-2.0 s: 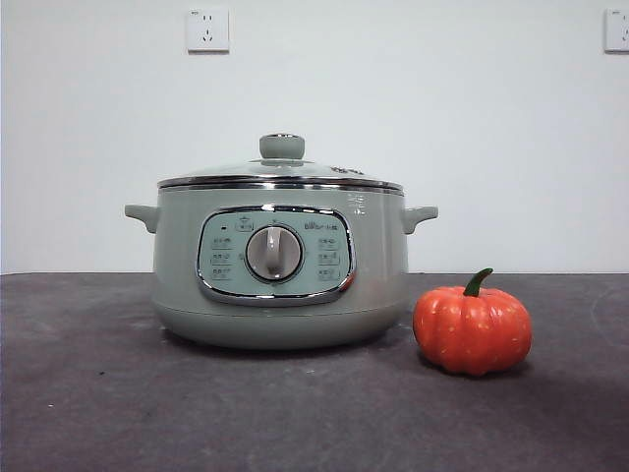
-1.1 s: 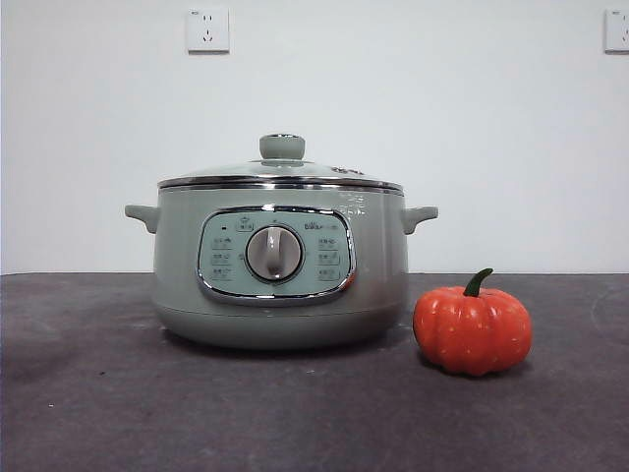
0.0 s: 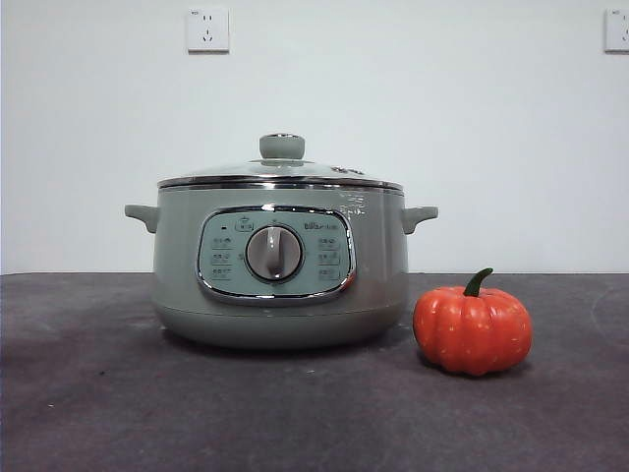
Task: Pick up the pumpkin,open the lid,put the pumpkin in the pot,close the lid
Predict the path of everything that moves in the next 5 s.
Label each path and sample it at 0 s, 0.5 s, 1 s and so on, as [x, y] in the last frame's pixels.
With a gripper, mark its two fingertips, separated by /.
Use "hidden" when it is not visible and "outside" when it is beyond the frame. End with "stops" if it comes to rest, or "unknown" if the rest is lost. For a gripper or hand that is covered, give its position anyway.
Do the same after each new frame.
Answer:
orange pumpkin: [472, 327] [472, 327] [472, 327] [472, 327] [477, 245] [530, 65] [553, 13] [556, 9] [556, 9] [554, 9] [506, 32]
glass pot lid with knob: [280, 168] [280, 168] [280, 168] [280, 168] [280, 168] [280, 168] [280, 168] [280, 168] [280, 168] [274, 152] [210, 74]
left gripper: outside outside outside outside outside [151, 34]/[201, 0] [235, 119]/[290, 89] [252, 153]/[310, 134] [260, 158]/[307, 148] [256, 135]/[297, 126] [247, 108]/[288, 97]
right gripper: outside [503, 97]/[580, 161] [438, 261]/[516, 271] [435, 318]/[515, 316] [439, 253]/[522, 253] [486, 57]/[583, 86] [511, 3]/[607, 33] [513, 0]/[609, 29] [513, 0]/[609, 29] [510, 0]/[607, 30] [464, 24]/[554, 55]

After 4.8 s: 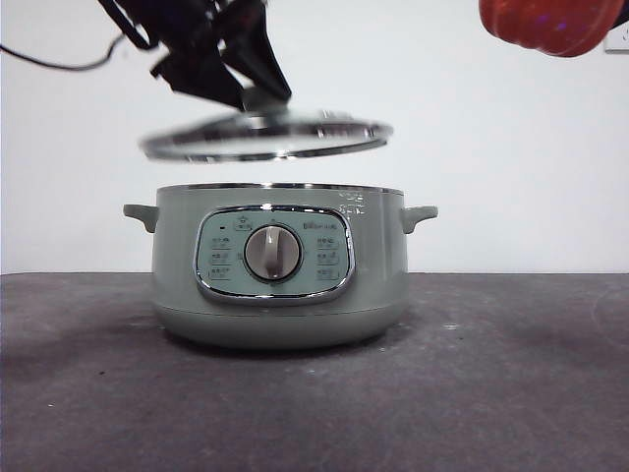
orange pumpkin: [550, 9] [450, 62] [298, 155] hidden hidden hidden hidden hidden hidden hidden hidden
glass pot lid with knob: [265, 131] [144, 8] hidden hidden hidden [139, 4] [216, 76] [268, 134] [279, 162] [281, 167] [281, 167]
left gripper: [247, 108]/[288, 97] outside outside outside outside outside outside [252, 112]/[294, 103] [263, 145]/[304, 139] [264, 155]/[306, 148] [236, 112]/[288, 88]
right gripper: [507, 0]/[604, 30] [411, 54]/[492, 85] [267, 153]/[334, 170] [252, 242]/[320, 248] [240, 242]/[332, 250] outside outside outside outside outside outside

